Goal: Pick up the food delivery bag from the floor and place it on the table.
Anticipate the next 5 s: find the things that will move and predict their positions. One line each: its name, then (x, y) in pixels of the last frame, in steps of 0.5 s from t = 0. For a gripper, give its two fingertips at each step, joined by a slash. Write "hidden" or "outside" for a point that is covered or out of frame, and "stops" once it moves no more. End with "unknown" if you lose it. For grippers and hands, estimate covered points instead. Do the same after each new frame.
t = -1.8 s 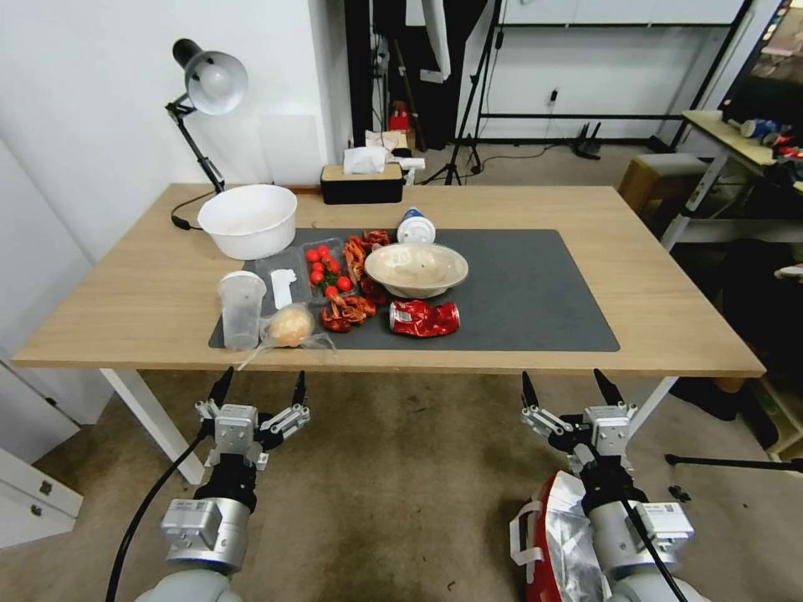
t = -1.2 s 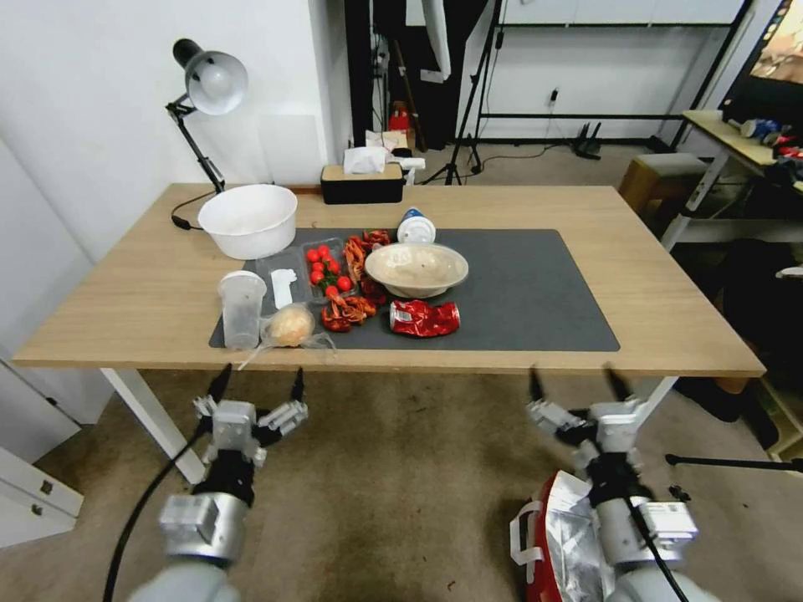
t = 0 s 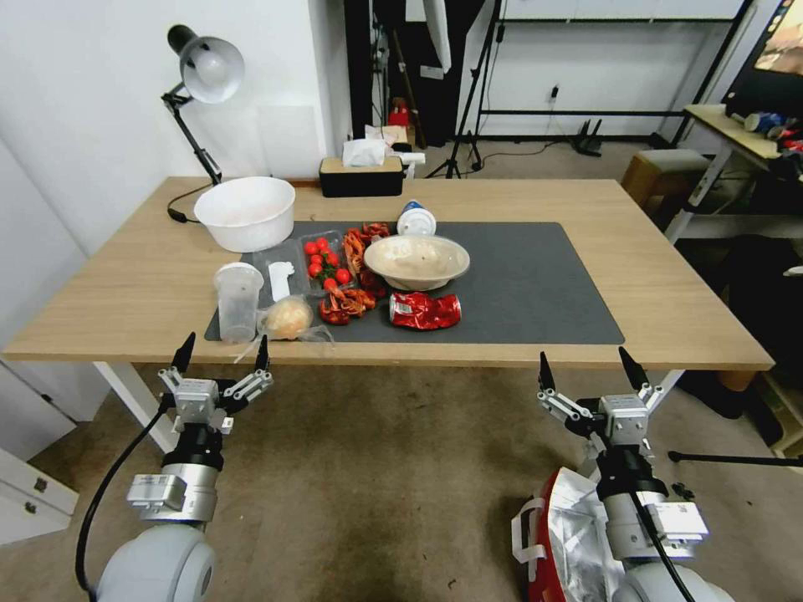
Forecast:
red and white delivery bag: (591, 549) (593, 547) (597, 544) (600, 543) (603, 541) (606, 539) (612, 537) (617, 535) (621, 533) (626, 531) (632, 528)
robot's left gripper: (197, 333)/(266, 335) (200, 334)/(269, 338) (203, 340)/(271, 345) (207, 345)/(275, 351) (209, 349)/(276, 355) (209, 351)/(275, 356) (214, 354)/(279, 360) (215, 355)/(279, 361) stops

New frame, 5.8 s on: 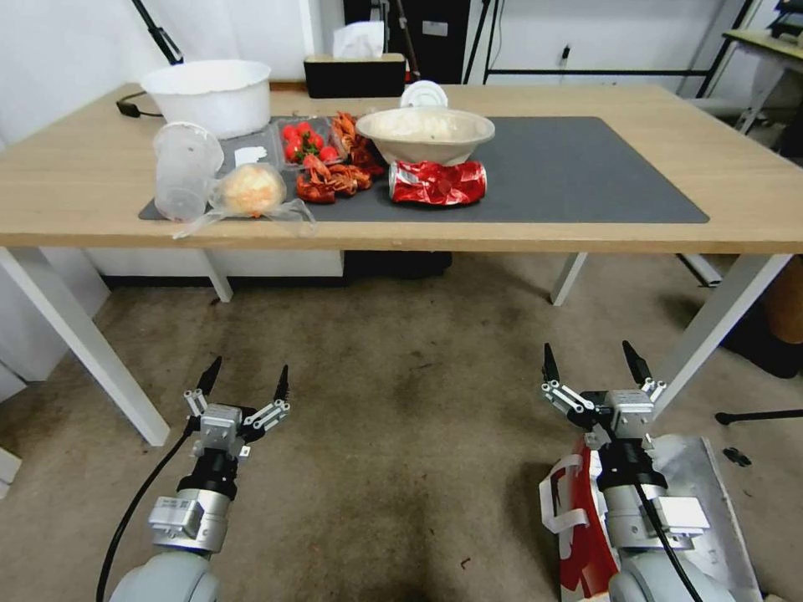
red and white delivery bag: (641, 524) (647, 521) (653, 518) (659, 515) (662, 512) stops
robot's right gripper: (624, 343)/(549, 346) (629, 341)/(553, 343) (629, 339)/(554, 341) (628, 338)/(553, 339) (626, 339)/(551, 340) (629, 339)/(554, 340) (671, 342)/(590, 340) (752, 354)/(664, 352) (787, 376)/(701, 379) outside/(733, 404) (793, 431)/(717, 427)

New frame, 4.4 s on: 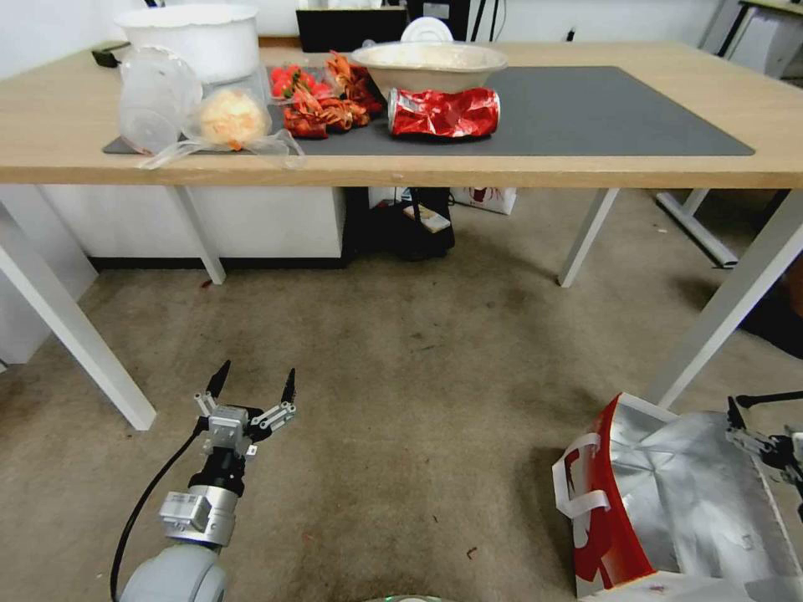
red and white delivery bag: (666, 509) (666, 509) (666, 509) (665, 508) (663, 506) (647, 490) (600, 464) (565, 451) (571, 456) stops
robot's left gripper: (232, 361)/(294, 369) (234, 362)/(296, 371) (235, 361)/(298, 371) (240, 362)/(303, 372) (240, 363)/(301, 372) (239, 359)/(300, 370) (229, 353)/(292, 365) (225, 351)/(289, 361) stops
robot's right gripper: outside/(731, 400) (801, 430)/(724, 426) (770, 432)/(710, 429) (736, 433)/(717, 432) (725, 433)/(725, 433) (703, 407)/(703, 407) (645, 352)/(645, 352) (597, 308)/(597, 308) (597, 312)/(597, 312) (605, 313)/(605, 314) (604, 321)/(604, 321)

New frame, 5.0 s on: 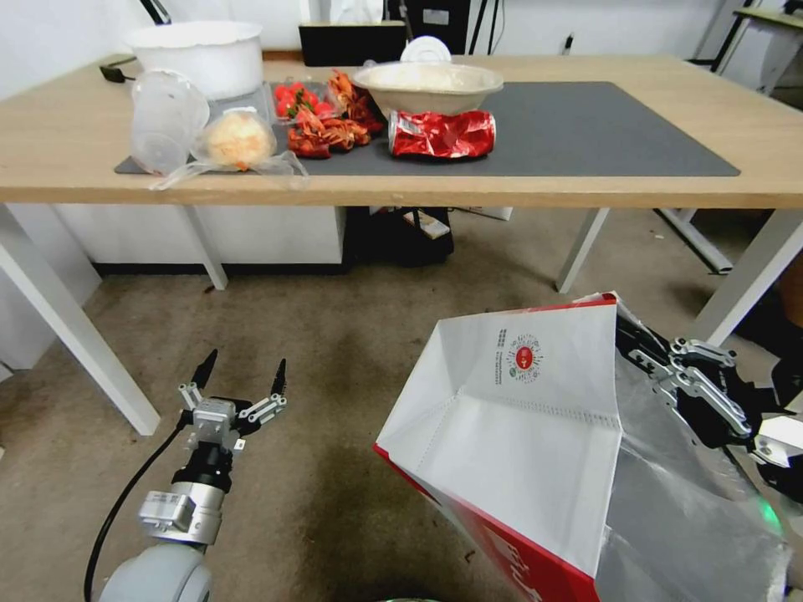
red and white delivery bag: (572, 458) (575, 463) (577, 463) (578, 465) stops
robot's left gripper: (219, 350)/(285, 360) (214, 348)/(281, 357) (209, 348)/(277, 356) (209, 347)/(277, 355) (208, 348)/(277, 357) (207, 349)/(275, 357) (204, 348)/(272, 355) stops
robot's right gripper: (604, 321)/(604, 321) (608, 329)/(608, 329) (610, 330)/(610, 330) (614, 333)/(614, 333) (615, 337)/(615, 337) stops

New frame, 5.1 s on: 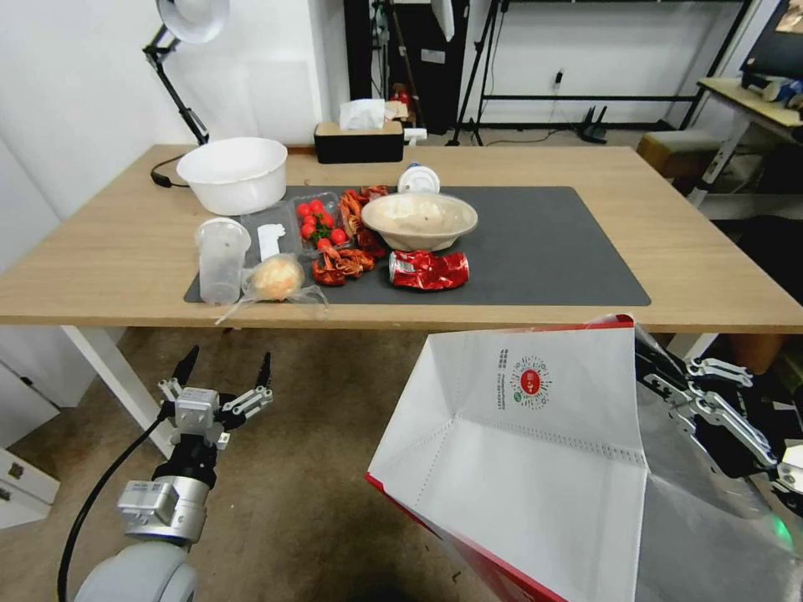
red and white delivery bag: (581, 470) (577, 470) (578, 472) (576, 473) (575, 473) (579, 458) (587, 397) (594, 336) (617, 283) (640, 253) (639, 240)
robot's left gripper: (201, 346)/(270, 353) (202, 348)/(271, 354) (202, 347)/(271, 354) (201, 346)/(270, 353) (204, 345)/(272, 351) (203, 344)/(272, 351) (207, 344)/(275, 351) (214, 344)/(281, 354) (218, 347)/(285, 356) (221, 349)/(288, 359) (221, 350)/(289, 361)
robot's right gripper: (616, 342)/(616, 343) (613, 342)/(613, 343) (614, 344)/(614, 344) (612, 345)/(612, 346) (609, 346)/(609, 347) (610, 339)/(610, 339) (635, 255)/(635, 256) (692, 150)/(692, 150) (749, 93)/(749, 93) (783, 77)/(782, 77) (777, 95)/(777, 94)

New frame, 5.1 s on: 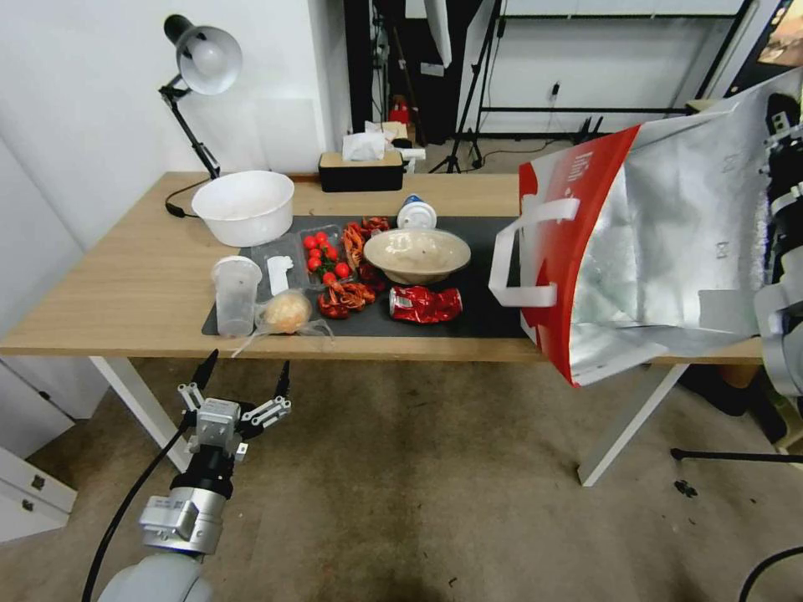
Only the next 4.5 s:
red and white delivery bag: (637, 238) (635, 226) (633, 213) (605, 208) (590, 210) stops
robot's right gripper: (777, 100)/(777, 100) (774, 115)/(774, 115) (777, 121)/(765, 111) (781, 133)/(744, 105) (781, 143)/(731, 116) (749, 202)/(673, 195) (676, 315)/(605, 315) (647, 374)/(584, 371) (644, 361)/(581, 360) (644, 361)/(581, 360)

